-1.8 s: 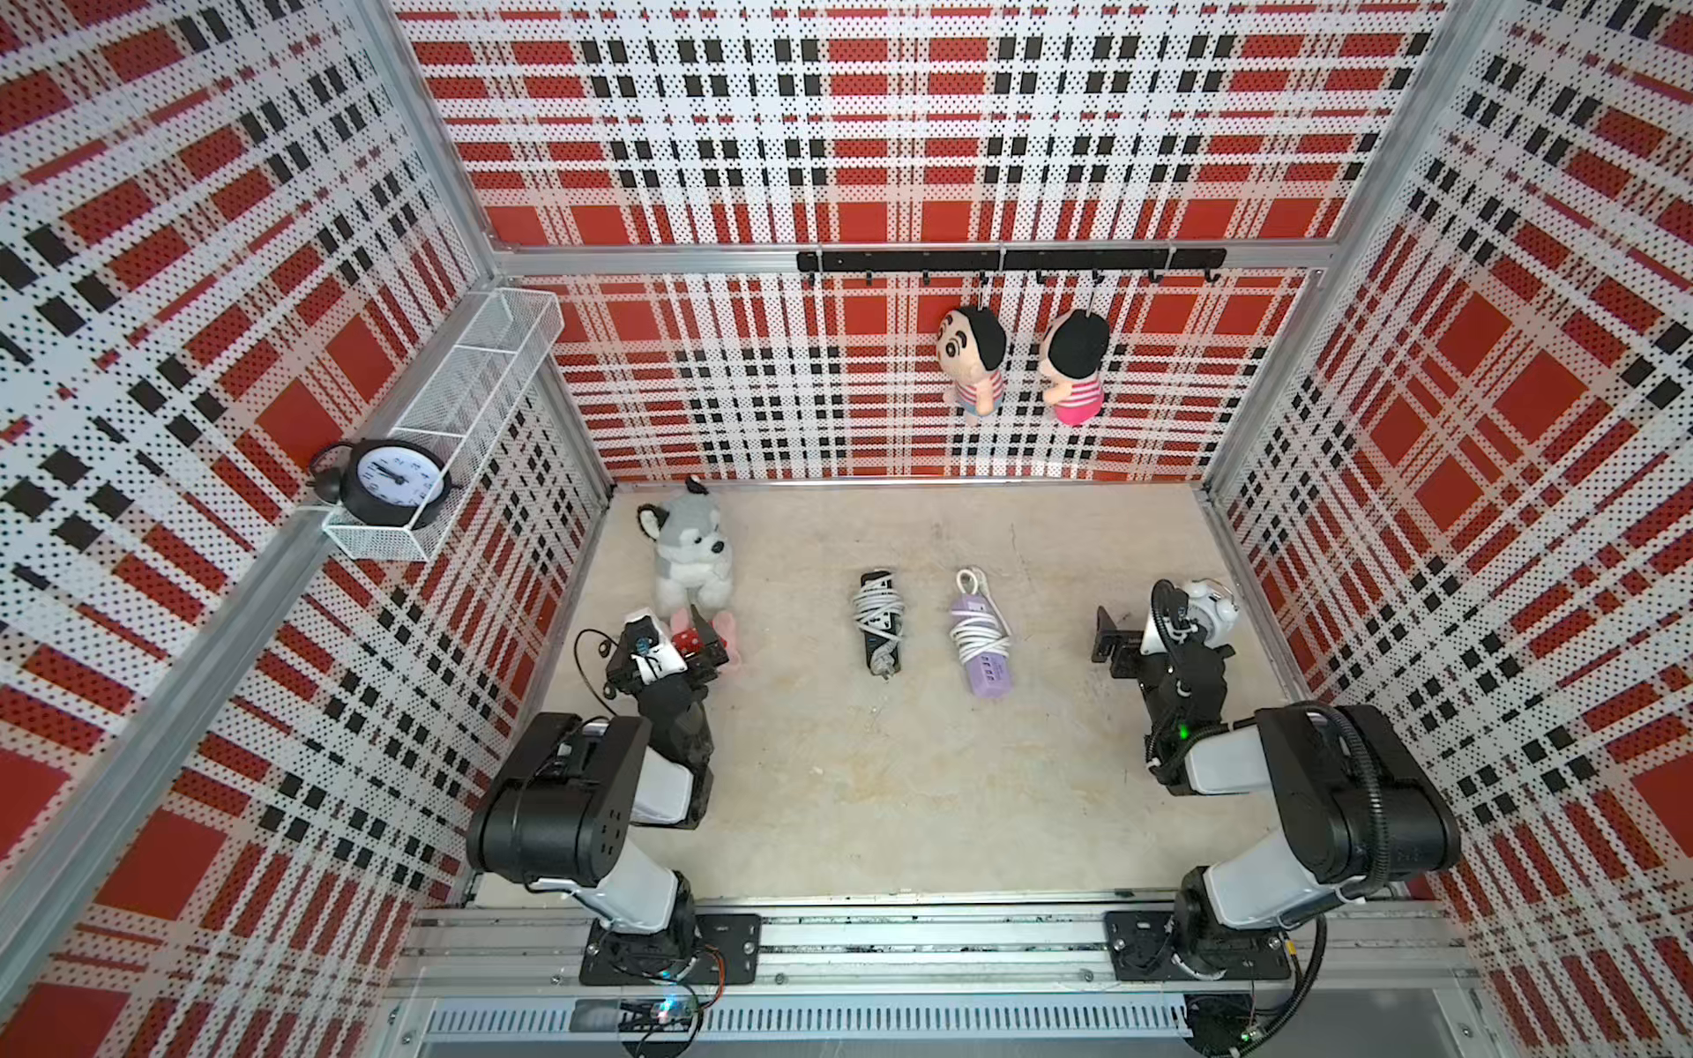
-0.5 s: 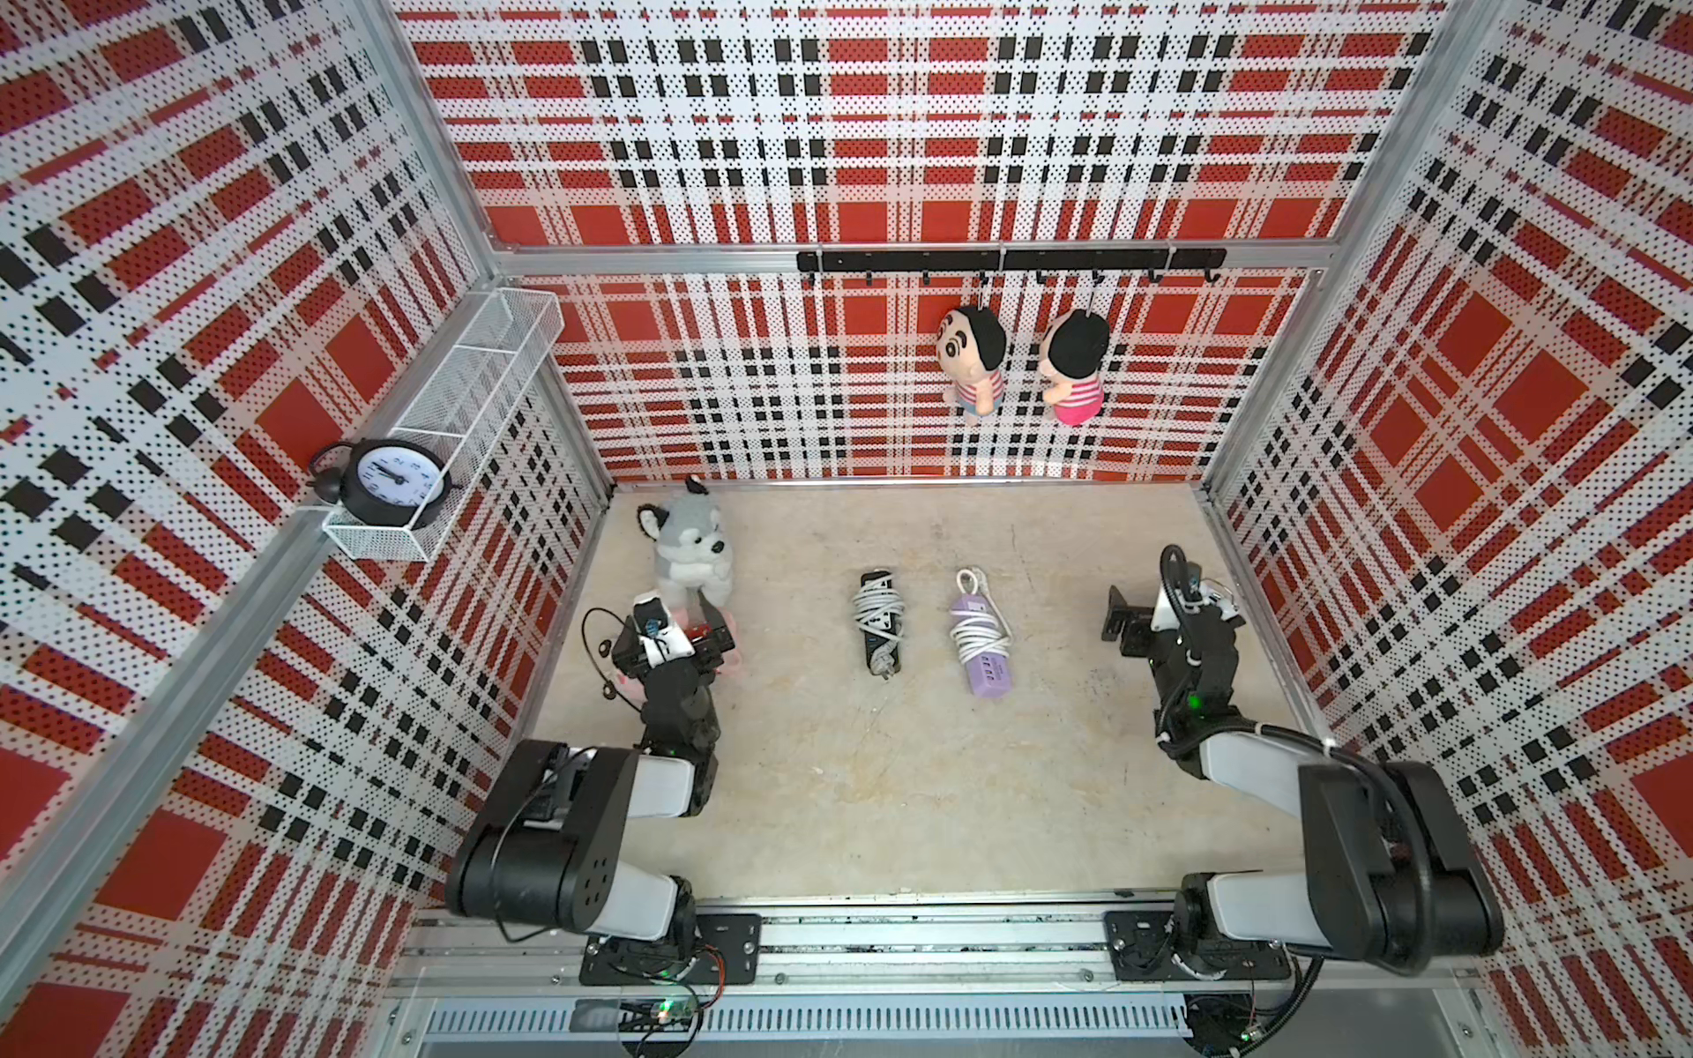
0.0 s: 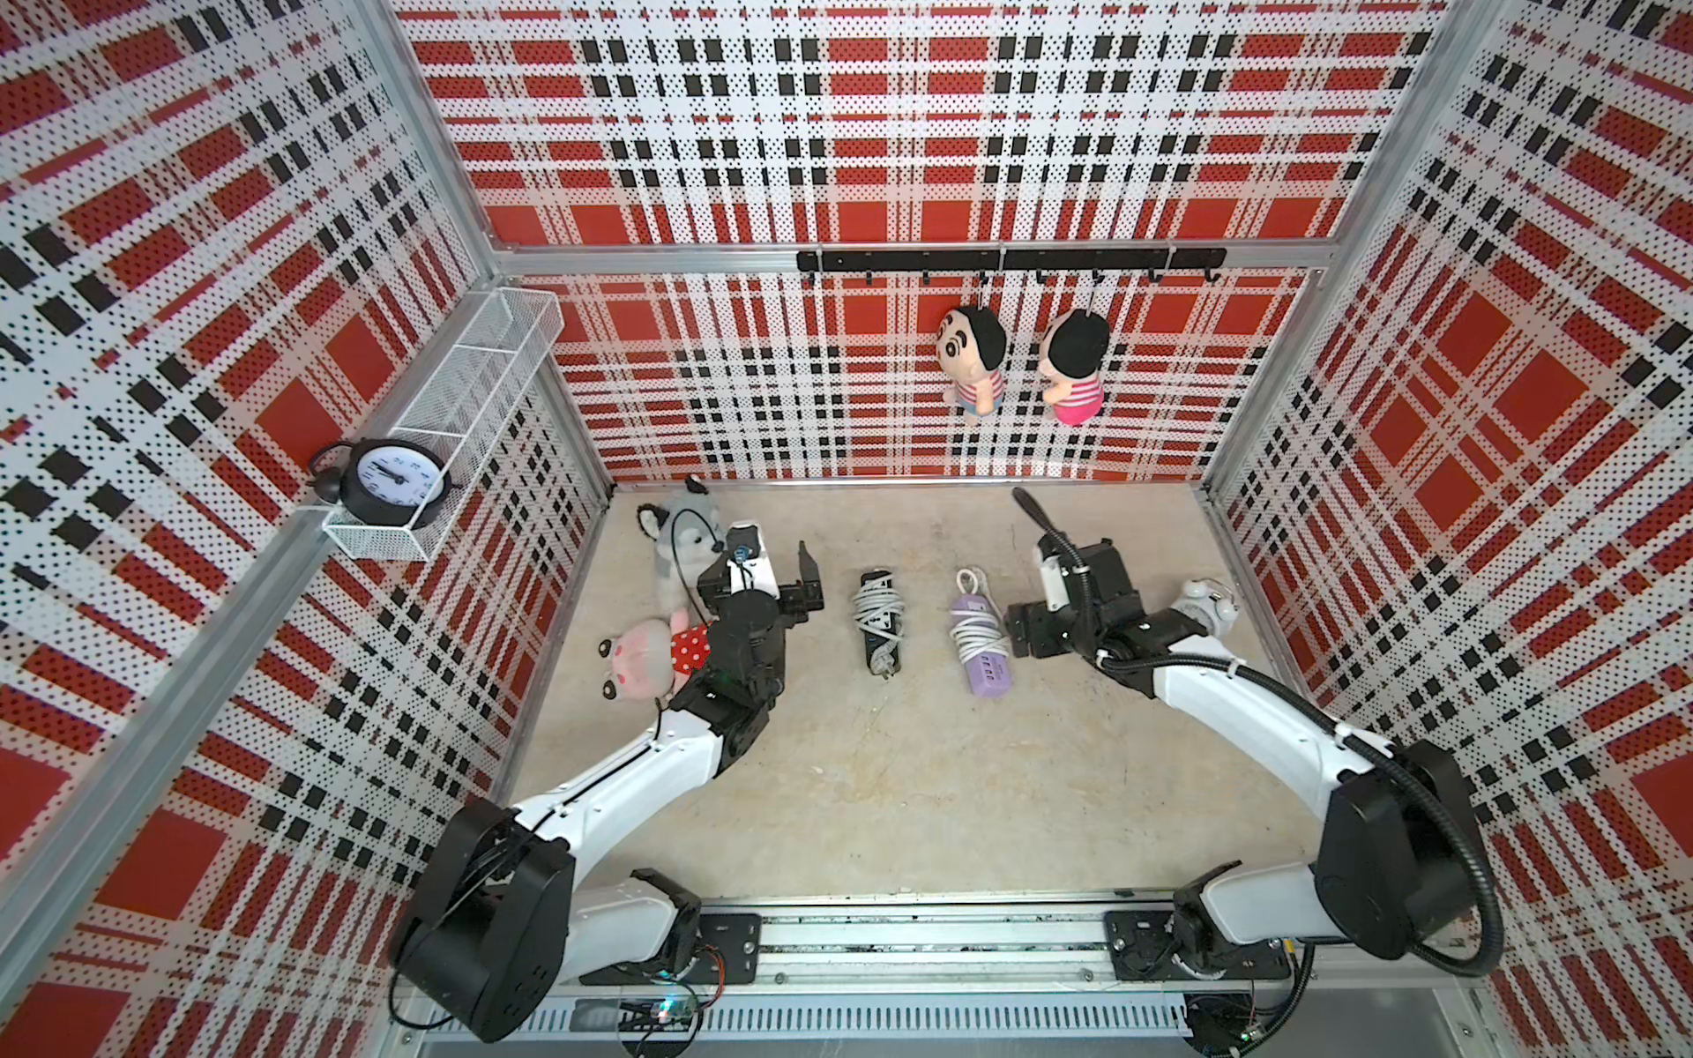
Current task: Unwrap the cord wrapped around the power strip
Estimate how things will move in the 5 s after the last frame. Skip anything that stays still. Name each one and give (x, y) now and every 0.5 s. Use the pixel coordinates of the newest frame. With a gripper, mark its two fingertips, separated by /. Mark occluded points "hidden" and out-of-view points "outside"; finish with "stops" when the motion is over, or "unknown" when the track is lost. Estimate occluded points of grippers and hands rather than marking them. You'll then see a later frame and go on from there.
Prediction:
purple power strip: (979, 643) (976, 643) (975, 643) (977, 644) (984, 644) (951, 631) (945, 635) (931, 633) stops
white power cord: (979, 627) (973, 627) (972, 627) (974, 628) (981, 631) (948, 625) (941, 627) (930, 625) (917, 620) stops
robot's left gripper: (726, 555)/(799, 546) (744, 574)/(813, 562) (743, 585)/(807, 571) (762, 594)/(819, 575) (853, 622)/(893, 604) (907, 622)/(932, 603) (915, 606)/(939, 593) (916, 601)/(928, 594) (895, 593)/(906, 584) (903, 587)/(915, 578) (906, 587)/(920, 579)
robot's right gripper: (1009, 620)/(1064, 611) (973, 679)/(1018, 673) (965, 678)/(1005, 675) (976, 683)/(1006, 679) (984, 684)/(1012, 673) (959, 675)/(984, 652) (951, 679)/(974, 654) (940, 680)/(975, 644) (960, 619)/(996, 607) (966, 623)/(985, 624) (950, 615)/(963, 616)

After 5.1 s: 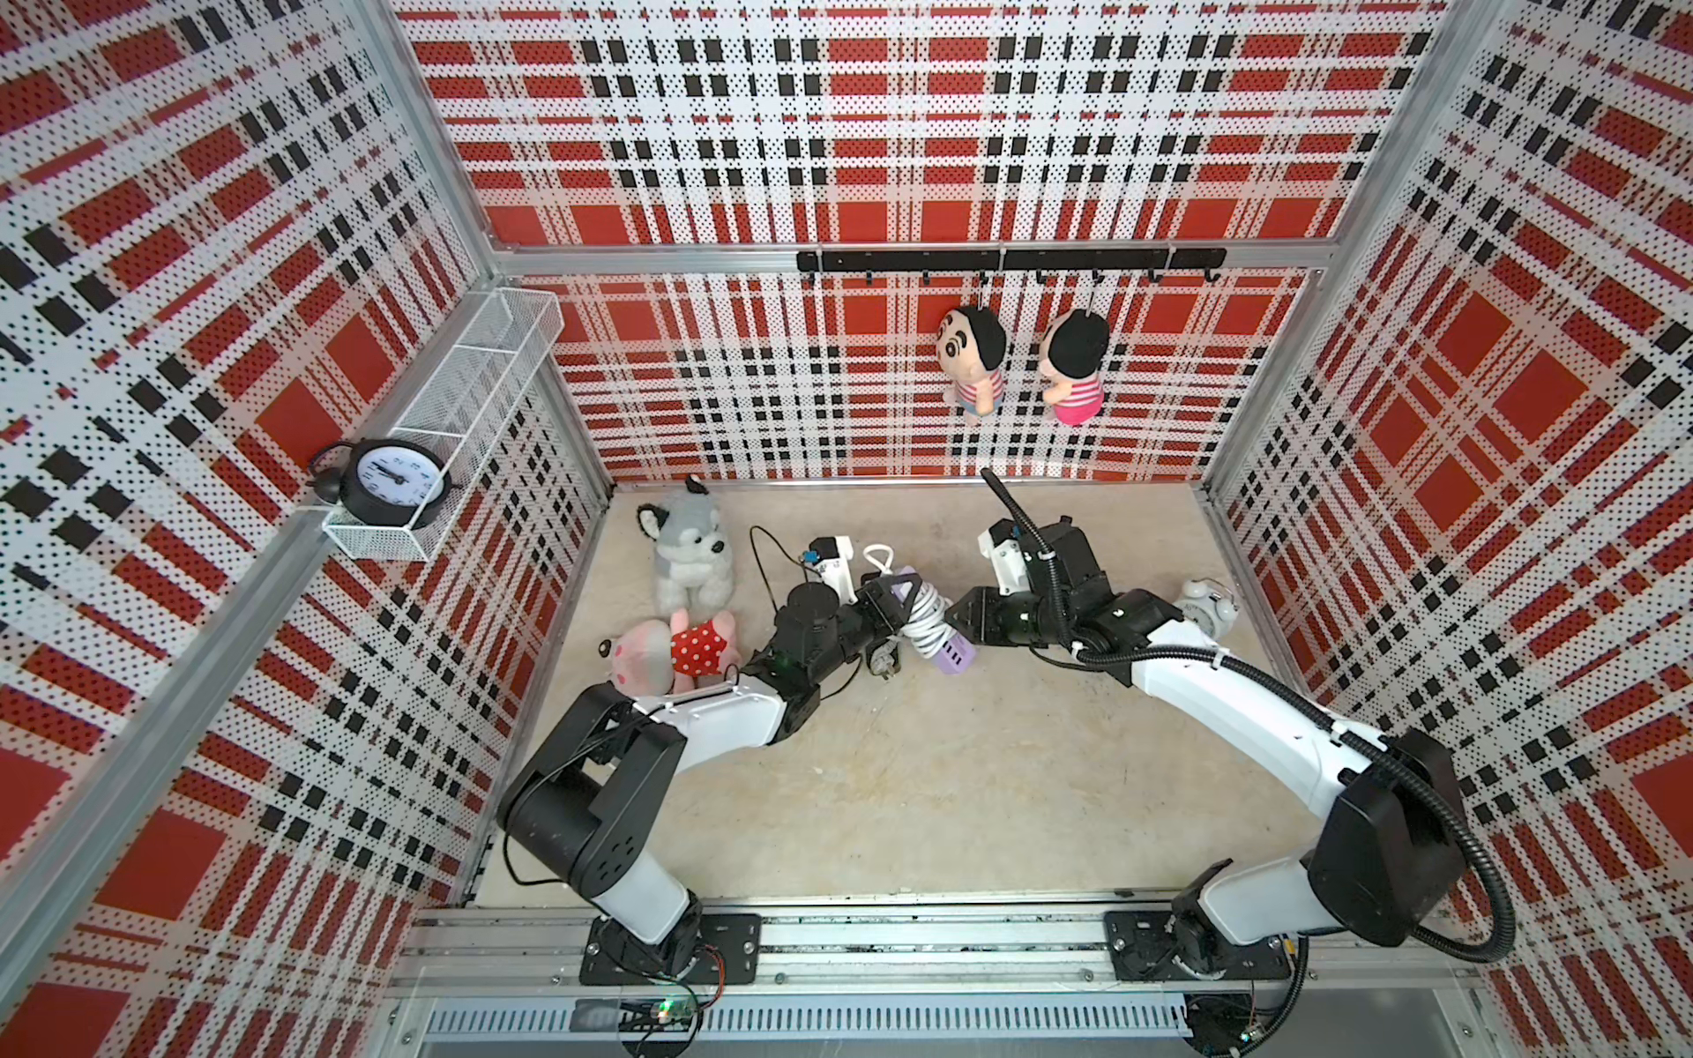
robot's left gripper: (905, 587)/(919, 579) (905, 586)/(920, 578) (900, 585)/(913, 576) (898, 590)/(909, 582) (897, 594)/(906, 585) (905, 555)/(912, 548) (912, 570)/(919, 562) (908, 563)/(918, 557) (906, 550)/(921, 544) (910, 573)/(926, 568) (915, 573)/(931, 568)
robot's right gripper: (947, 616)/(960, 617) (946, 619)/(957, 621) (955, 618)/(958, 619) (977, 625)/(980, 626) (984, 629)/(1008, 633) (1006, 653)/(1023, 653) (984, 639)/(1007, 634) (997, 620)/(1020, 619) (995, 592)/(1009, 584) (975, 629)/(981, 617) (960, 629)/(967, 615)

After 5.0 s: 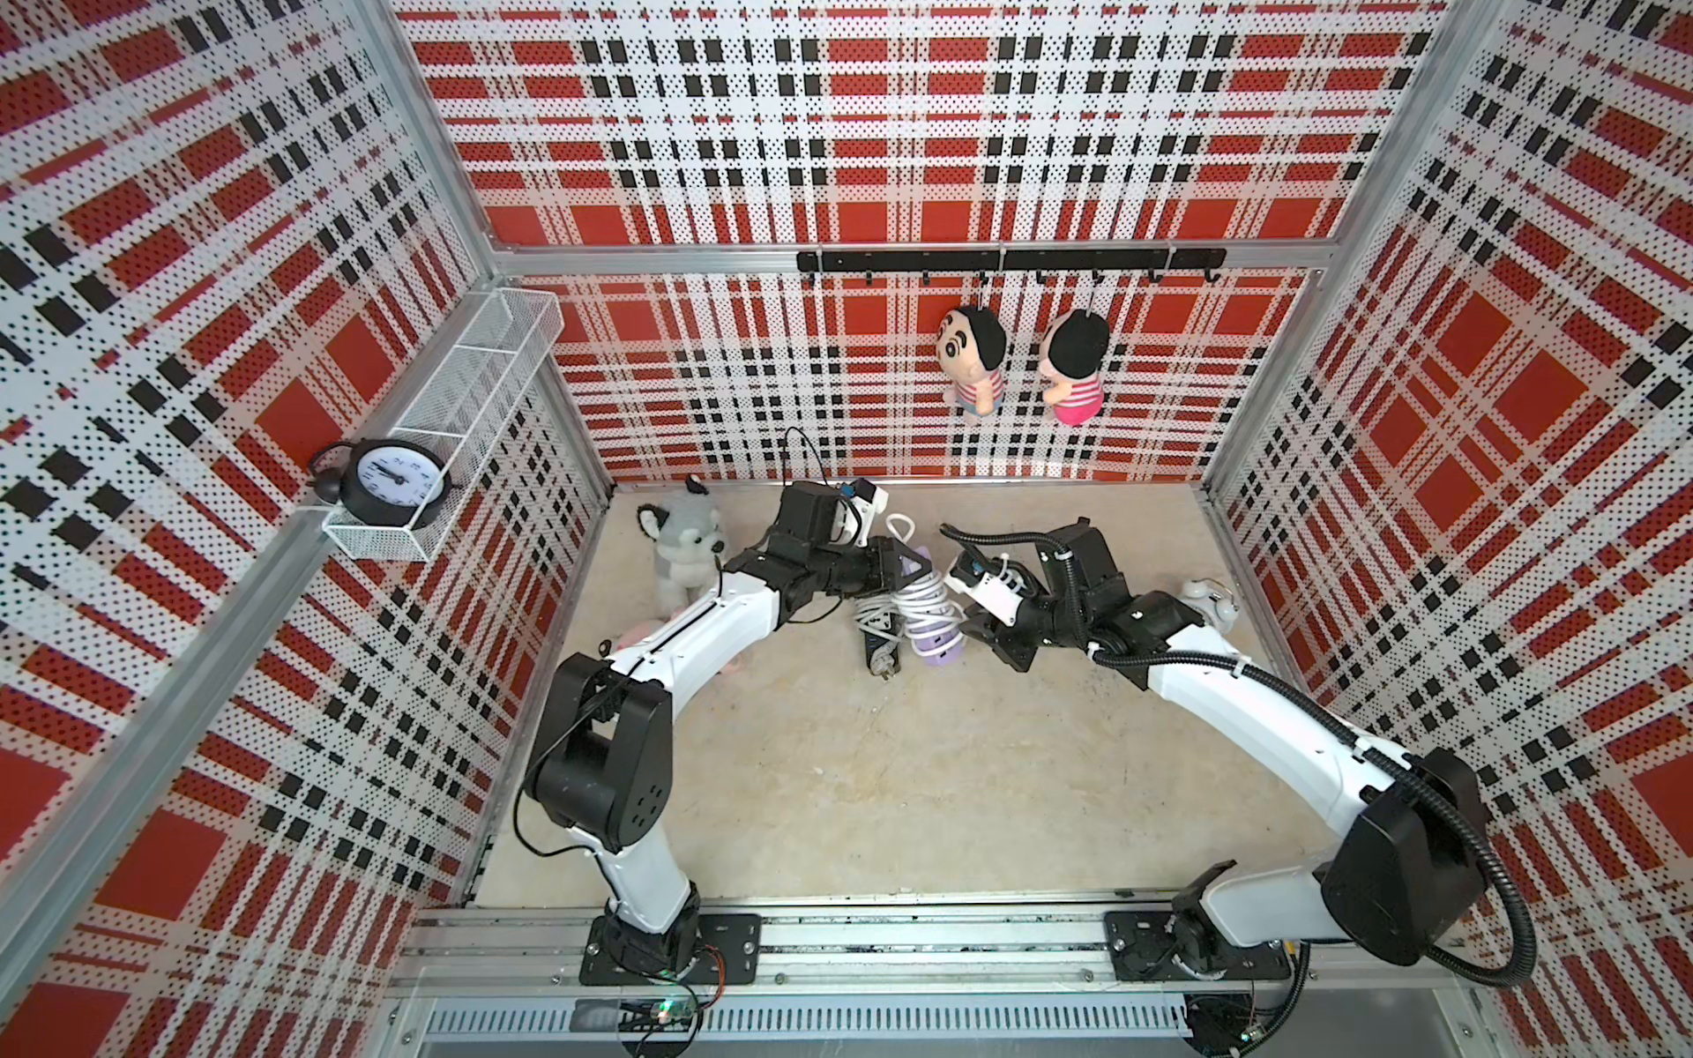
purple power strip: (926, 603) (931, 600) (933, 600) (930, 607) (925, 617) (919, 628) (915, 613) (910, 597) (905, 587) (898, 582) (890, 573)
robot's left gripper: (915, 573)/(931, 568) (924, 569)/(940, 564) (929, 570)/(946, 567) (930, 570)/(948, 567) (935, 575)/(955, 574) (918, 591)/(938, 590) (905, 582)/(922, 577) (900, 565)/(916, 557) (894, 557)/(910, 548) (887, 555)/(902, 546) (870, 546)/(883, 535)
robot's right gripper: (960, 629)/(967, 615) (957, 628)/(964, 614) (962, 620)/(963, 616) (957, 622)/(959, 619) (947, 612)/(949, 608) (941, 576)/(945, 568) (936, 664)/(945, 645) (944, 647)/(963, 637) (937, 623)/(955, 623) (941, 625)/(945, 625) (968, 639)/(972, 639)

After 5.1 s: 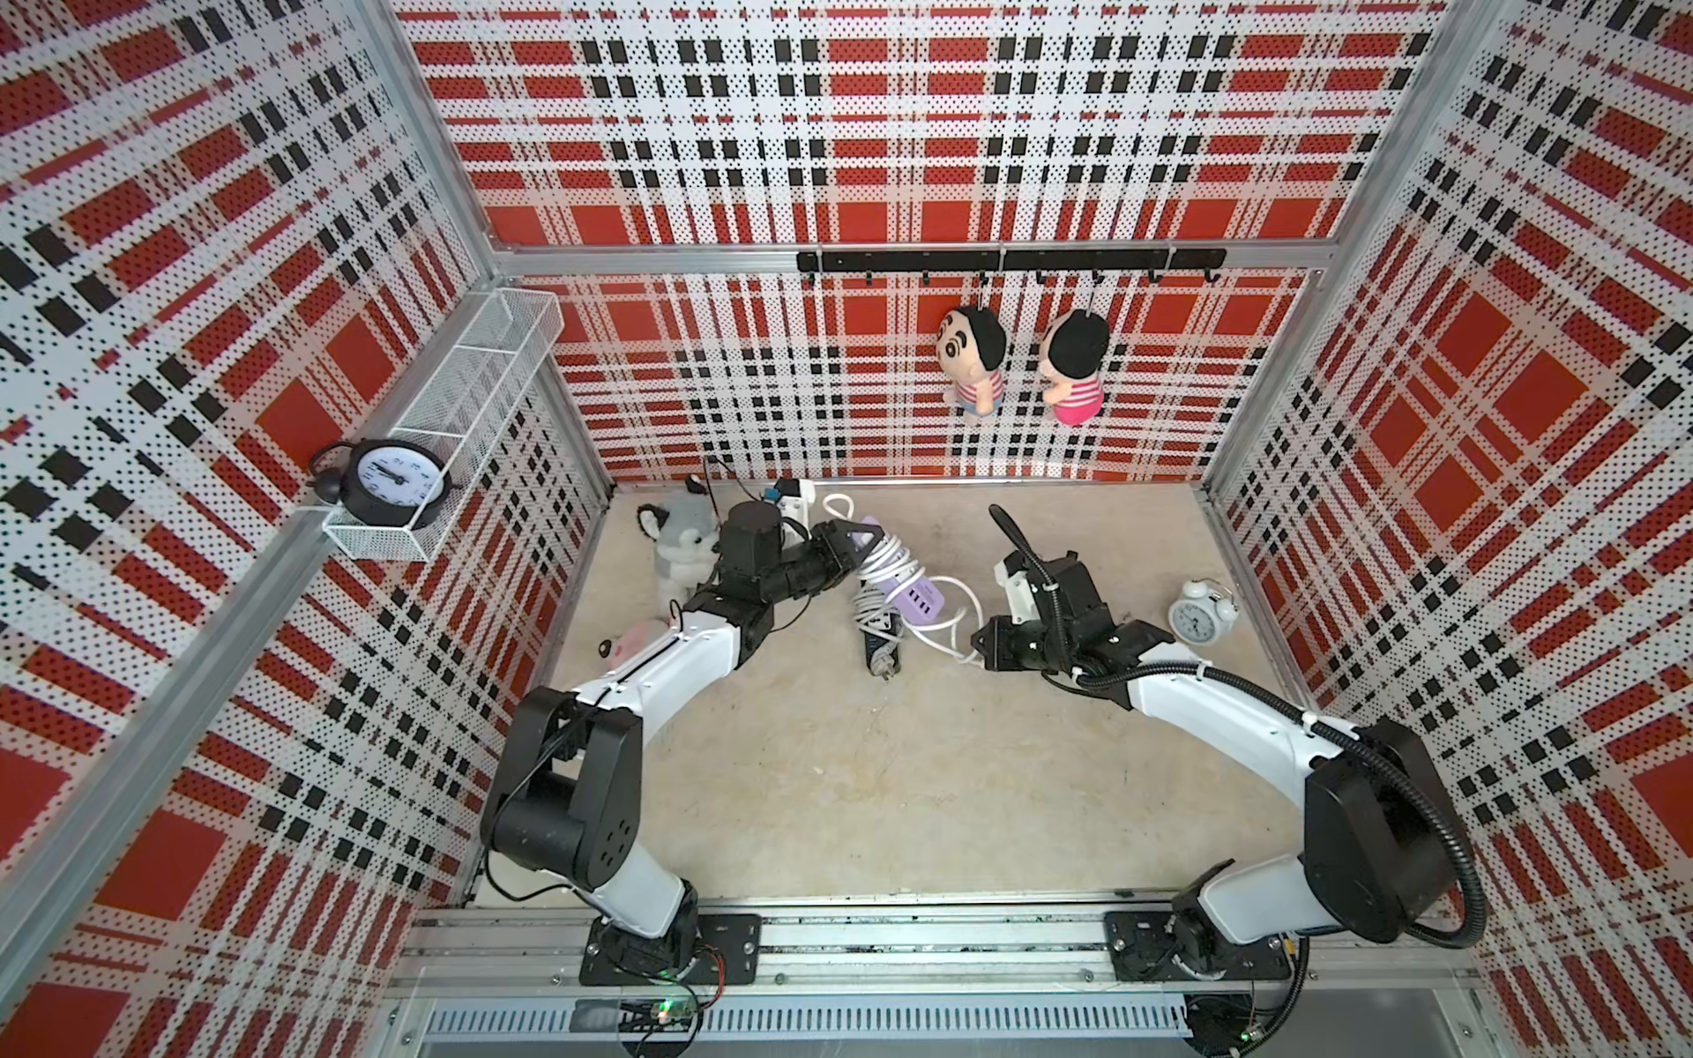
purple power strip: (889, 571) (889, 569) (889, 566) (886, 572) (885, 582) (881, 582) (869, 581) (857, 580) stops
white power cord: (910, 592) (915, 598) (910, 611) (903, 622) (895, 630) (893, 630) (899, 635) (906, 640) stops
robot's left gripper: (868, 543)/(880, 531) (866, 538)/(877, 526) (867, 539)/(878, 528) (865, 538)/(877, 527) (858, 550)/(872, 539) (852, 553)/(864, 542) (781, 542)/(791, 529) (815, 557)/(826, 544) stops
robot's right gripper: (976, 639)/(981, 640) (992, 642)/(1007, 638) (986, 667)/(1005, 661) (975, 642)/(992, 644) (936, 667)/(953, 678) (911, 687)/(913, 689) (962, 685)/(968, 686) (972, 648)/(994, 639) (992, 656)/(1010, 650) (954, 649)/(978, 635) (941, 651)/(949, 646)

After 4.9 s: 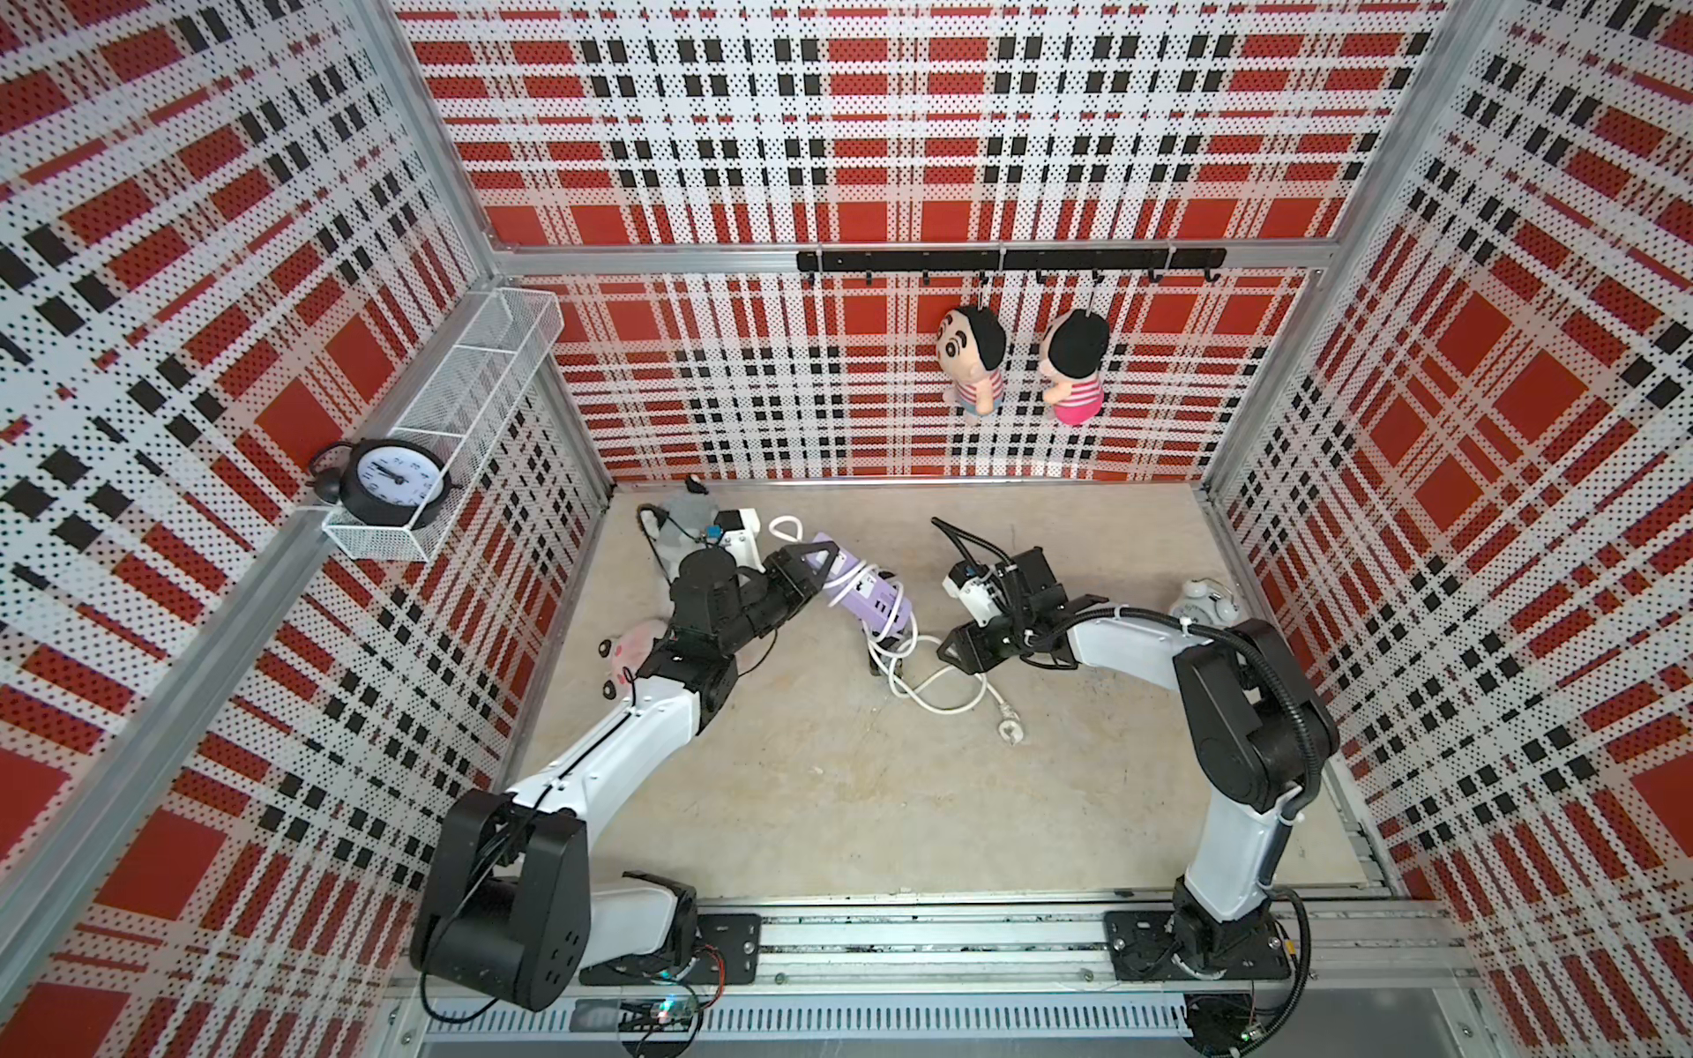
purple power strip: (857, 587) (809, 553) (738, 495) (776, 523) (739, 542) (776, 549) (835, 526) (878, 508) (891, 510) (891, 516) (854, 514)
white power cord: (913, 645) (910, 627) (894, 587) (872, 585) (918, 589) (918, 628) (923, 645) (931, 651) (938, 651) (950, 644) (967, 642)
robot's left gripper: (824, 560)/(834, 547) (772, 530)/(780, 516) (696, 473)/(704, 457) (739, 491)/(747, 477) (691, 518)/(702, 504) (736, 528)/(747, 515) (804, 490)/(811, 478) (844, 476)/(850, 465) (861, 477)/(866, 467) (860, 473)/(864, 463) (806, 494)/(817, 483)
robot's right gripper: (938, 655)/(959, 643) (979, 635)/(982, 634) (1011, 603)/(1013, 602) (966, 591)/(968, 590) (1067, 566)/(1071, 565) (1049, 647)/(1069, 646) (994, 613)/(1015, 603) (919, 619)/(931, 596) (888, 594)/(901, 568) (882, 581)/(884, 577) (947, 557)/(949, 554)

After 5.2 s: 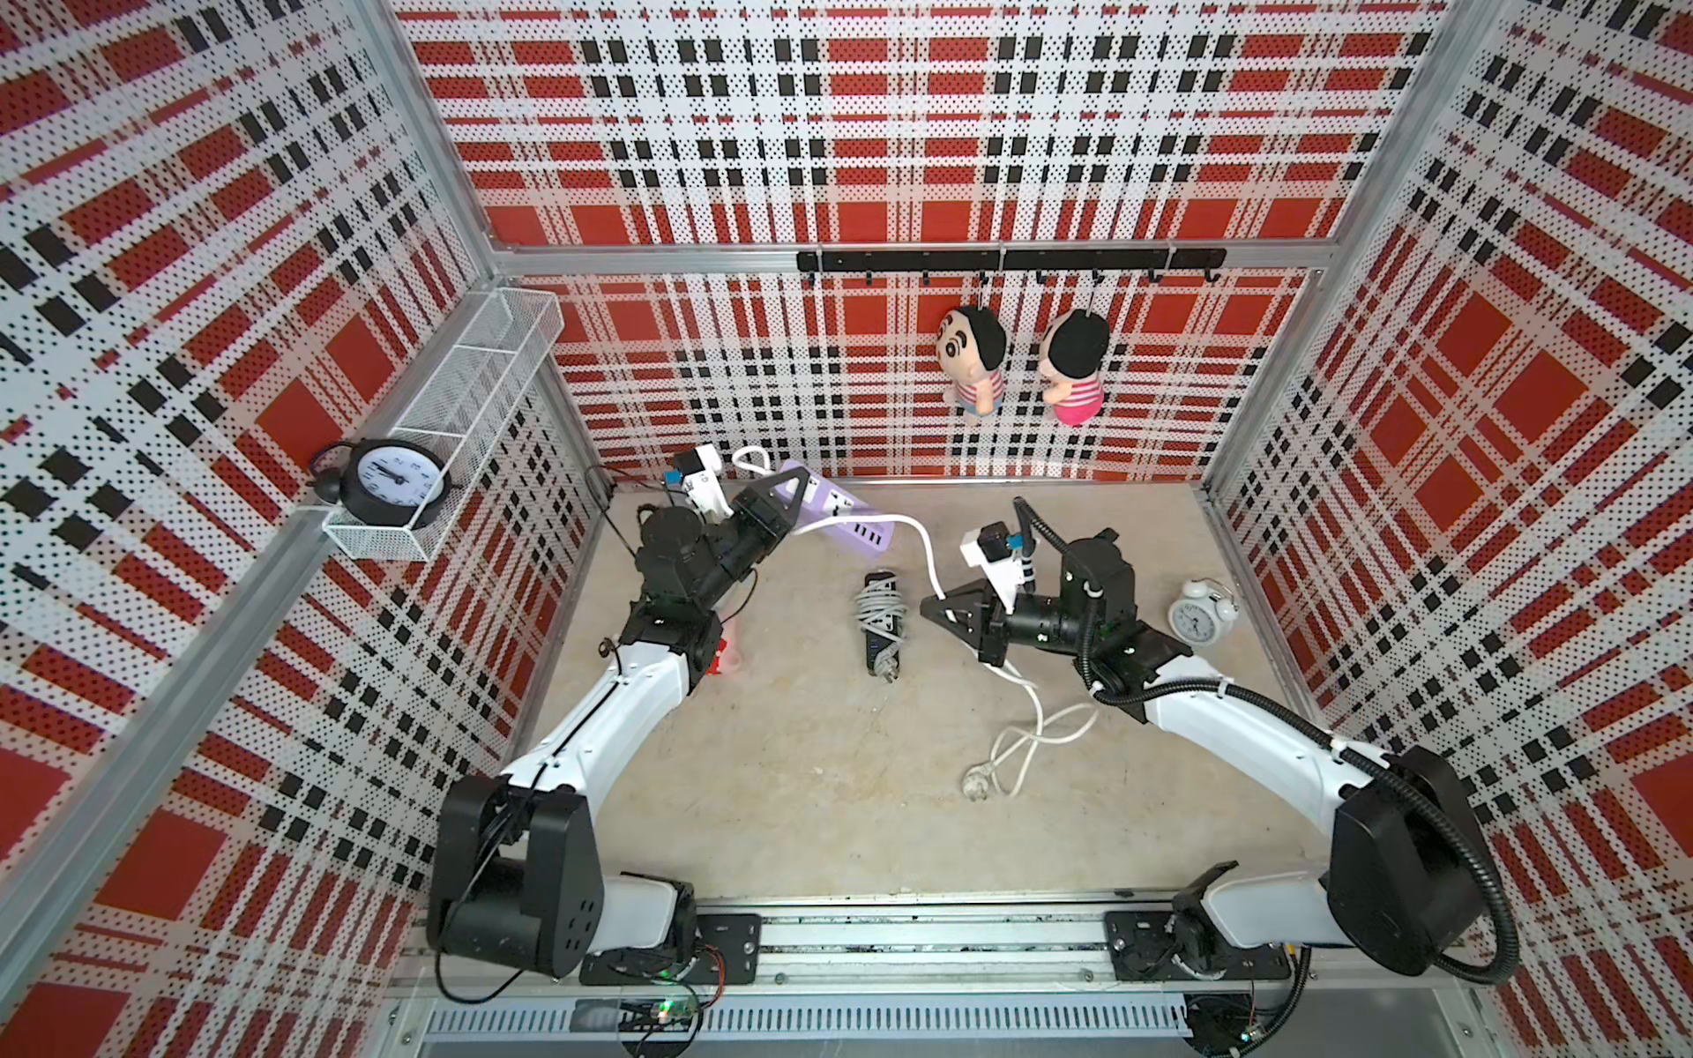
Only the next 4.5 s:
purple power strip: (833, 510) (839, 473) (859, 494) (888, 517) (900, 530) (917, 521) (944, 543) (949, 563) (938, 563) (927, 563)
white power cord: (973, 645) (960, 656) (939, 652) (941, 656) (942, 659) (945, 657) (960, 665) stops
robot's left gripper: (794, 484)/(803, 472) (794, 449)/(793, 439) (823, 468)/(823, 462) (858, 489)/(859, 482) (866, 493)/(869, 486) (813, 499)/(865, 491) (853, 511)/(916, 560) (937, 542)/(966, 611) (945, 559)/(960, 606) (941, 555)/(961, 594)
robot's right gripper: (924, 609)/(926, 605) (959, 657)/(976, 641) (961, 567)/(978, 555) (935, 550)/(943, 548) (927, 544)/(928, 544) (945, 526)/(952, 527) (955, 547)/(965, 551) (955, 564)/(963, 568) (953, 574)/(959, 578) (957, 558)/(970, 566)

